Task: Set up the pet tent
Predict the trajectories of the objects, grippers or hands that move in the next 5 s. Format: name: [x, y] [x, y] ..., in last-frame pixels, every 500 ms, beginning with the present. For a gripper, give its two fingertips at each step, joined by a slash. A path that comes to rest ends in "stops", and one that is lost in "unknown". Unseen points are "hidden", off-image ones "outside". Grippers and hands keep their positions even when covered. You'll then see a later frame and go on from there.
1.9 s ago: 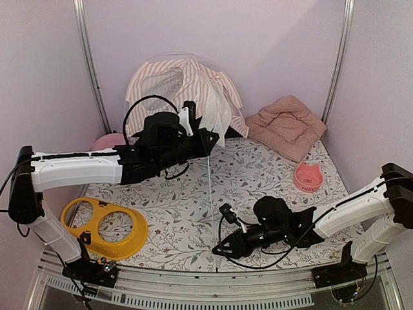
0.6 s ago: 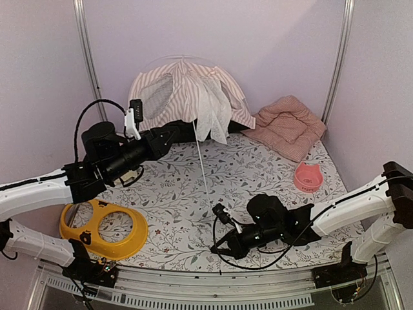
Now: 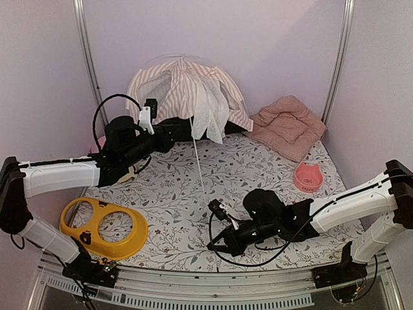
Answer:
pink striped pet tent: [188, 99] [188, 99] [190, 99] [187, 99] [188, 99] [188, 99] [188, 99] [187, 101] [185, 107] [182, 137] [186, 138]
robot's left gripper: [172, 126]/[180, 127] [179, 111]/[187, 112] [176, 110]/[185, 111] [174, 114]/[183, 116] [174, 110]/[183, 112] [174, 110]/[182, 112] [174, 112]/[180, 113] [176, 113]/[177, 113] [184, 131]/[184, 131] [186, 171]/[186, 171] [188, 201]/[188, 201]
robot's right gripper: [209, 245]/[209, 245] [209, 245]/[209, 245] [209, 245]/[210, 245] [209, 244]/[209, 244] [209, 245]/[209, 244] [209, 244]/[209, 244] [209, 244]/[209, 244] [208, 243]/[209, 243] [201, 235]/[201, 235] [196, 213]/[196, 213] [188, 158]/[188, 158]

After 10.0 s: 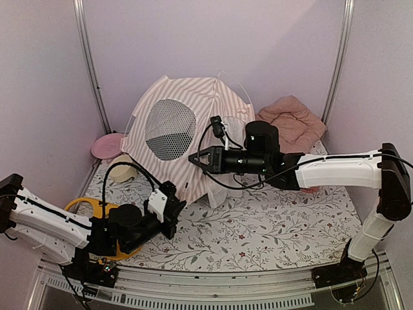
robot's left gripper: [185, 203]/[185, 203] [185, 203]/[186, 203] [187, 203]/[187, 203] [185, 202]/[186, 202] [186, 202]/[186, 202] [189, 202]/[189, 202] [188, 201]/[188, 201] [185, 198]/[185, 198] [188, 196]/[188, 197] [188, 191]/[192, 194] [168, 166]/[179, 171]
robot's right gripper: [191, 157]/[191, 157] [192, 158]/[192, 158] [192, 158]/[193, 158] [192, 158]/[192, 158] [191, 159]/[191, 159] [192, 158]/[192, 158] [193, 158]/[193, 158] [193, 159]/[193, 159] [192, 162]/[192, 162] [191, 165]/[191, 165] [205, 175]/[205, 175]

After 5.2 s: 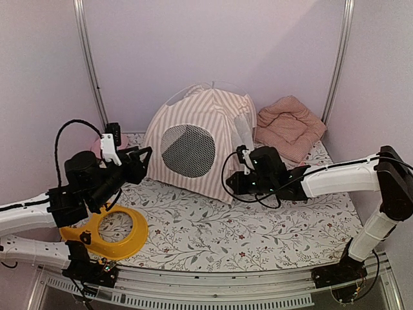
pink striped pet tent: [199, 144] [205, 153] [206, 152] [204, 149] [190, 148] [192, 160] [195, 154] [208, 140] [208, 140] [214, 137] [218, 135]
robot's left gripper: [140, 149]/[151, 150] [141, 152]/[153, 152] [156, 139]/[167, 141] [182, 148]/[182, 148] [221, 148]/[225, 150] [213, 111]/[226, 113] [138, 110]/[152, 110] [139, 143]/[152, 146] [163, 167]/[164, 168] [195, 169]/[195, 169] [208, 158]/[208, 158]
robot's right gripper: [227, 181]/[230, 181] [240, 175]/[257, 175] [239, 158]/[259, 158] [249, 146]/[260, 147] [240, 105]/[256, 106] [241, 128]/[258, 128] [239, 180]/[256, 179] [276, 117]/[287, 120] [259, 134]/[274, 135] [199, 219]/[208, 215] [191, 235]/[196, 233]

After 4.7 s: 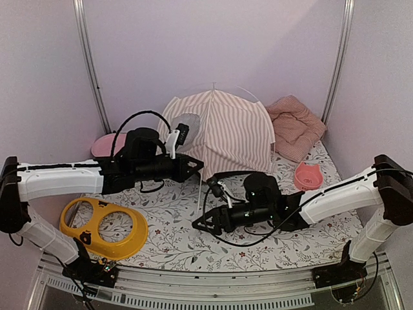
pink striped pet tent: [217, 136] [218, 135] [219, 134] [218, 134] [216, 132] [216, 130] [216, 130] [215, 128] [212, 127] [208, 125] [205, 121]
robot's left gripper: [202, 165]/[202, 165] [209, 156]/[209, 156] [210, 155]/[210, 155] [209, 154]/[209, 154] [181, 153]/[187, 156] [195, 183]/[202, 187] [203, 166]/[214, 171] [206, 166]/[206, 166] [201, 183]/[201, 183] [198, 188]/[198, 188] [202, 182]/[202, 182]
robot's right gripper: [193, 226]/[201, 223] [197, 241]/[202, 239] [201, 243]/[203, 242] [196, 238]/[197, 238] [199, 234]/[199, 234] [197, 231]/[197, 231] [199, 229]/[199, 229] [203, 220]/[203, 220] [204, 183]/[204, 183] [209, 170]/[209, 170] [205, 151]/[205, 151]

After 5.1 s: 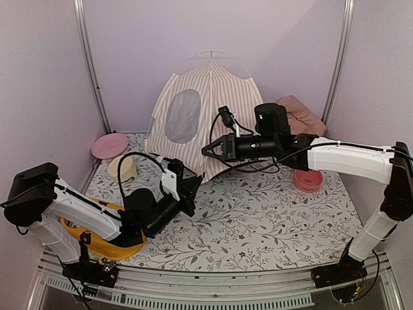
pink striped pet tent: [205, 120] [206, 118] [210, 118] [197, 128] [196, 129] [196, 129] [196, 130] [196, 131] stops
robot's left gripper: [202, 181]/[202, 181] [206, 178]/[206, 178] [209, 177]/[209, 177] [211, 180]/[211, 180] [211, 181]/[211, 181] [211, 183]/[211, 183] [210, 184]/[210, 184] [210, 187]/[210, 187] [209, 190]/[209, 190] stops
robot's right gripper: [205, 148]/[205, 148] [209, 137]/[209, 137] [214, 133]/[214, 133] [216, 132]/[216, 132] [217, 133]/[217, 133] [217, 137]/[217, 137] [215, 138]/[215, 138] [215, 142]/[215, 142] [215, 146]/[215, 147] stops

